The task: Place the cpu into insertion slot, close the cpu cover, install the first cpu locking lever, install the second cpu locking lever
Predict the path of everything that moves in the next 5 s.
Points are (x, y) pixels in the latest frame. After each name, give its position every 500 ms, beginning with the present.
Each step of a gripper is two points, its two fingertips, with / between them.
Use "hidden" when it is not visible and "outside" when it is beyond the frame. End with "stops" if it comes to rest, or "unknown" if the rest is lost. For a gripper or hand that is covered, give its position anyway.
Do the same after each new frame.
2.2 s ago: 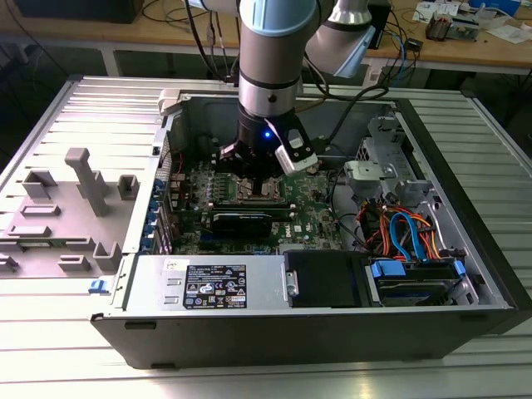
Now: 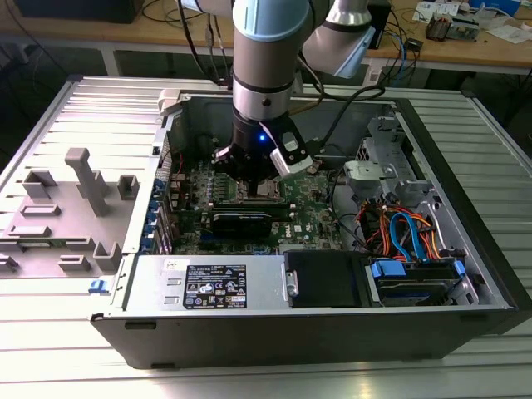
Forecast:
gripper: (253, 193)/(252, 193) (251, 194)/(251, 194) (248, 199)/(247, 199) (244, 198)/(244, 198) (243, 199)/(243, 199) (242, 200)/(242, 200) (240, 200)/(239, 200) stops

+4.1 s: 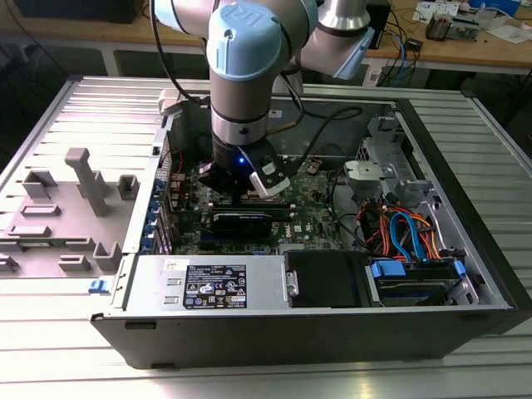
gripper: (237, 201)/(236, 201) (236, 201)/(236, 201) (236, 201)/(236, 201) (236, 200)/(236, 200) (236, 199)/(236, 199) (236, 199)/(235, 199) (235, 198)/(235, 198) (234, 198)/(234, 198) (234, 193)/(234, 193) stops

